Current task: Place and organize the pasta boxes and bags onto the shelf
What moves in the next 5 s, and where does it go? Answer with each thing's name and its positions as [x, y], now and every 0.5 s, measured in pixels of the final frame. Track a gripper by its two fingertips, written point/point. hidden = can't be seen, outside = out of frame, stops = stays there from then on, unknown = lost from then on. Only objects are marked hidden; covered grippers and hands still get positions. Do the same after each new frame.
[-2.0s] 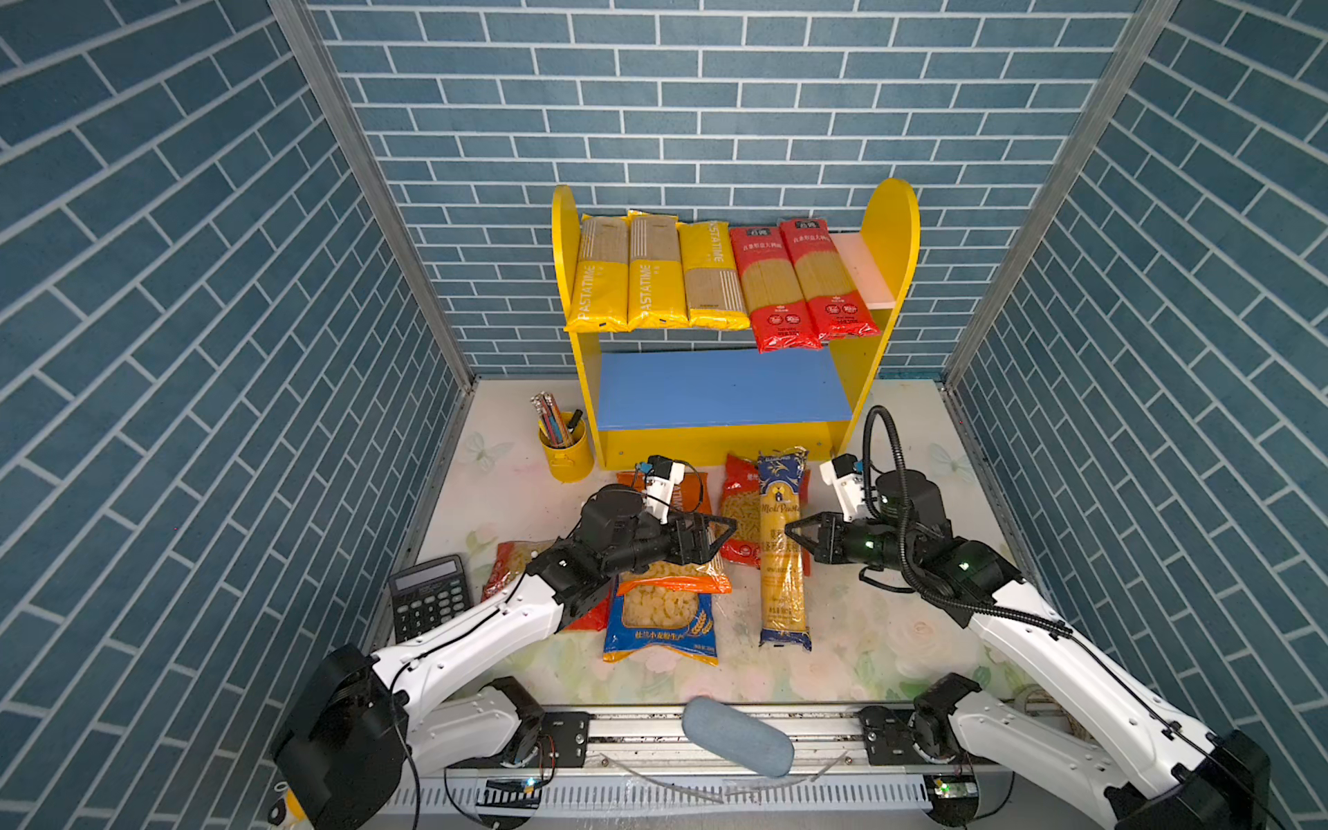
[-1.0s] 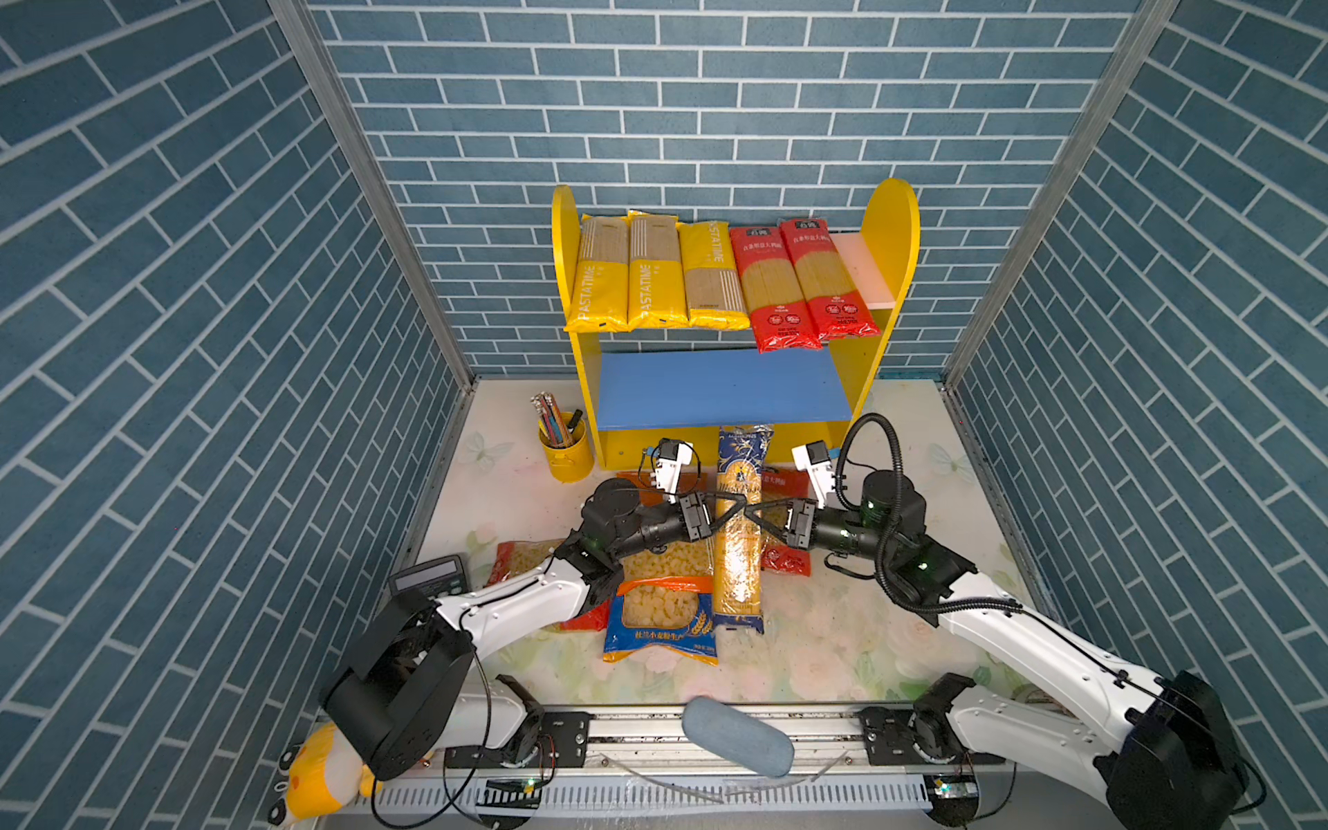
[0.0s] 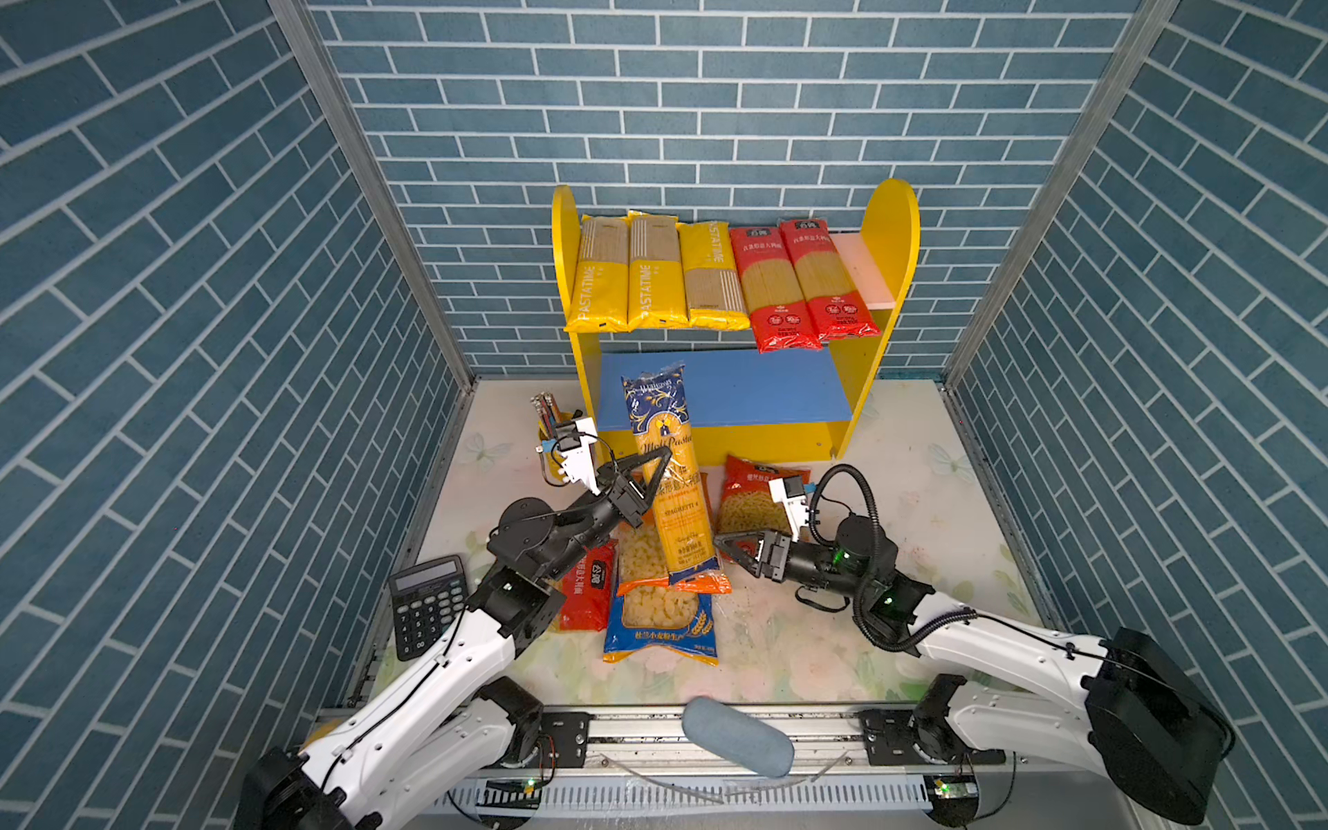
blue and yellow spaghetti pack: [672, 475] [664, 420] [664, 405] [658, 388] [712, 330] [862, 248] [870, 269] stops
robot's left gripper: [664, 448]/[668, 449] [648, 393]/[653, 393] [654, 383]/[658, 382] [639, 367]/[649, 364] [638, 368]/[654, 365] [649, 426]/[666, 421] [670, 476]/[689, 471] [671, 481]/[691, 476] [674, 482]/[697, 479] [664, 501]/[697, 501] [639, 531]/[672, 527]
robot's right gripper: [715, 539]/[725, 540] [718, 523]/[723, 518] [693, 477]/[692, 470] [695, 452]/[693, 449] [735, 392]/[735, 393] [872, 290]/[875, 299] [877, 283]/[882, 293] [873, 293]/[876, 304] [892, 306]/[901, 336] [866, 421]/[878, 444] [802, 512]/[824, 529]

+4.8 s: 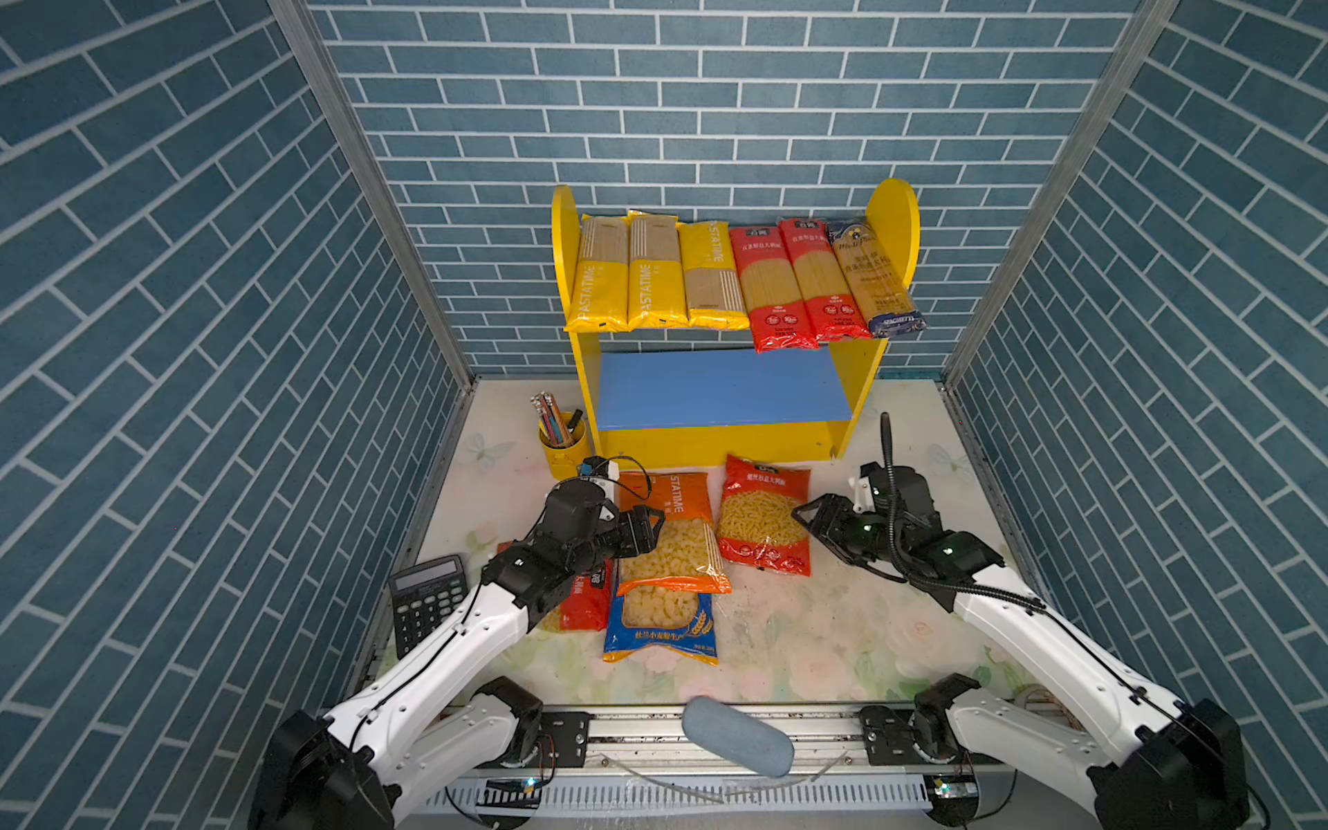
red macaroni bag: [764, 515] [764, 515] [764, 514] [771, 510] [765, 492] [721, 459] [686, 419] [673, 395] [676, 396] [674, 395] [654, 387]
robot's left gripper: [630, 521]/[664, 516] [691, 521]/[723, 522] [709, 521]/[740, 522] [703, 512]/[733, 511] [690, 505]/[713, 492] [660, 499]/[670, 471] [659, 471]/[657, 444] [663, 453]/[667, 433] [667, 475]/[675, 455] [657, 459]/[665, 441] [610, 462]/[629, 446]
robot's right gripper: [795, 511]/[815, 529] [801, 522]/[824, 538] [788, 519]/[800, 528] [792, 506]/[792, 506] [784, 474]/[784, 474] [724, 422]/[724, 422] [686, 381]/[687, 381] [678, 387]/[678, 387] [721, 415]/[722, 415] [695, 378]/[695, 378] [671, 369]/[671, 369]

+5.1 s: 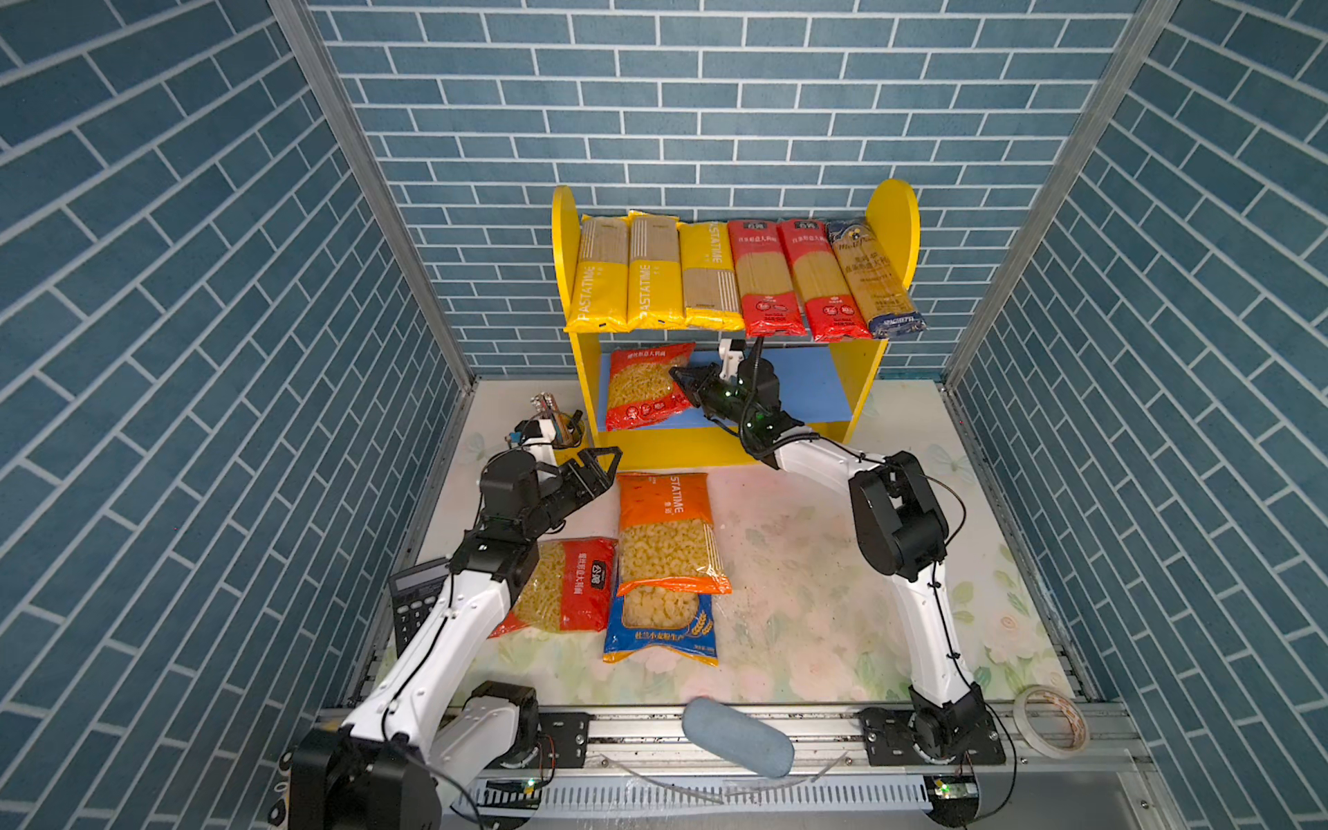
orange macaroni bag: [670, 533] [670, 533] [670, 533] [670, 533] [670, 532] [687, 527] [749, 526] [791, 531] stops
blue pasta bag: [662, 598] [662, 598] [662, 598] [662, 598] [662, 598] [674, 594] [730, 588] [768, 589] stops
robot's left gripper: [595, 467]/[619, 451] [570, 492]/[602, 474] [571, 516]/[605, 497] [594, 537]/[632, 523] [611, 563]/[648, 554] [632, 559]/[661, 552] [712, 552]/[744, 550] [671, 532]/[712, 535] [564, 535]/[609, 525] [543, 539]/[587, 523] [546, 527]/[591, 514]
robot's right gripper: [668, 370]/[669, 371] [657, 376]/[657, 376] [661, 388]/[670, 402] [694, 455]/[707, 470] [685, 543]/[713, 558] [694, 548]/[703, 553] [781, 547]/[789, 553] [797, 536]/[827, 545] [643, 579]/[670, 576] [592, 587]/[609, 587] [617, 580]/[618, 580]

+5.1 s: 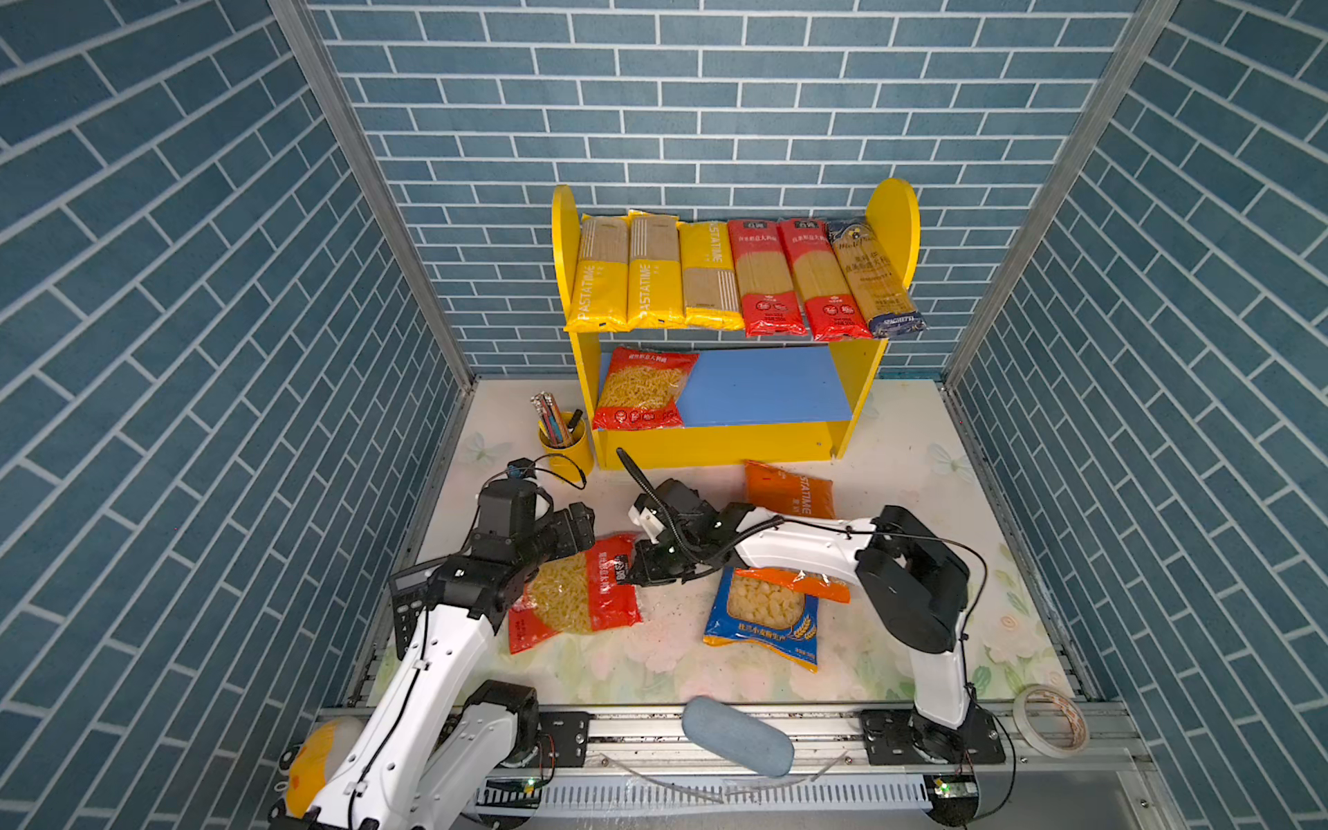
red macaroni bag: [573, 591] [636, 565] [666, 552] [667, 553] [666, 552] [665, 550] [692, 543] [727, 478] [735, 429] [756, 420] [774, 421]
robot's left gripper: [547, 526]/[593, 514] [587, 539]/[627, 531] [603, 546]/[640, 539] [628, 548]/[656, 542] [636, 555]/[650, 551] [629, 559]/[645, 555] [612, 547]/[635, 541] [644, 537]/[669, 532] [662, 537]/[686, 532] [675, 531]/[698, 527] [713, 507]/[737, 504]
robot's right gripper: [629, 578]/[631, 578] [710, 516]/[712, 514] [699, 533]/[713, 528] [691, 566]/[721, 574] [685, 558]/[709, 568] [682, 561]/[685, 562] [700, 530]/[703, 529] [737, 469]/[740, 467] [739, 418]/[742, 416] [770, 412]/[773, 412] [793, 415]/[795, 416]

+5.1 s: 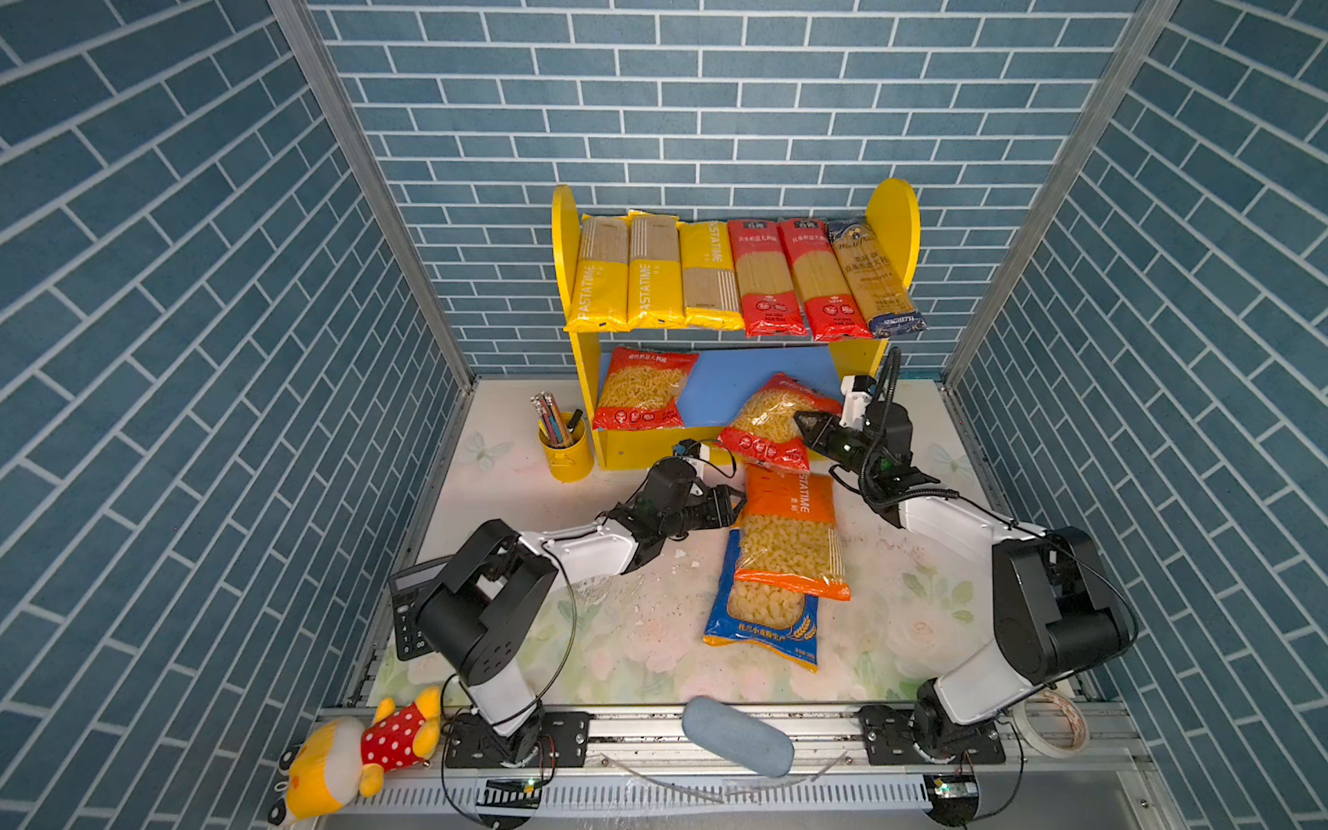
red macaroni bag: [778, 421] [740, 404] [730, 393] [743, 398] [743, 394] [734, 391] [722, 382] [741, 394] [724, 386] stops
robot's left gripper: [722, 501]/[746, 498] [736, 484]/[760, 482] [735, 479]/[760, 477] [743, 475]/[768, 474] [743, 477]/[769, 478] [700, 507]/[727, 509] [641, 523]/[671, 523] [642, 532]/[671, 531] [641, 531]/[671, 530] [666, 543]/[698, 545] [718, 541]/[749, 544]
robot's right gripper: [797, 414]/[798, 414] [739, 387]/[740, 387] [745, 378]/[747, 380] [773, 396]/[790, 410] [754, 440]/[775, 458] [749, 422]/[750, 425] [725, 407]/[726, 408] [765, 417]/[766, 419] [740, 411]/[742, 413] [755, 445]/[768, 457] [819, 512]/[843, 526]

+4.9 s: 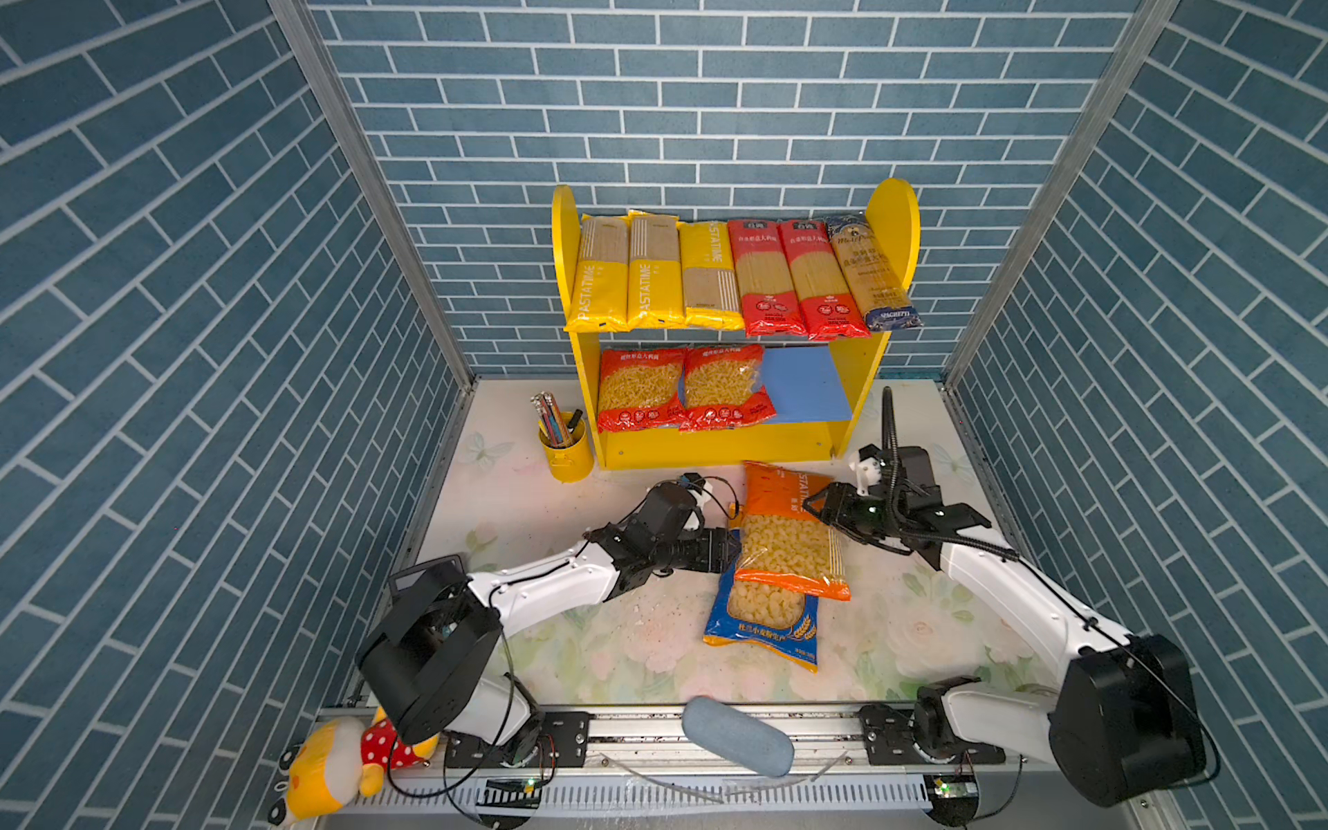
orange macaroni bag: [791, 531] [791, 531] [797, 529] [803, 542] [808, 506] [812, 470] [816, 433] [814, 405] [801, 403] [801, 384] [804, 388]
robot's left gripper: [709, 545]/[741, 549] [741, 532]/[771, 534] [758, 528]/[775, 530] [769, 539]/[774, 540] [771, 517]/[774, 518] [779, 478]/[783, 479] [790, 456]/[794, 457] [790, 416]/[794, 418] [772, 422]/[776, 424] [775, 382]/[779, 384] [780, 400]/[783, 402]
robot's right gripper: [805, 504]/[826, 516] [822, 528]/[845, 544] [824, 531]/[829, 534] [830, 534]/[833, 535] [832, 488]/[835, 488] [815, 428]/[818, 427] [813, 407]/[816, 406] [820, 378]/[823, 377] [806, 393]/[809, 392] [811, 354]/[814, 353] [818, 389]/[838, 390]

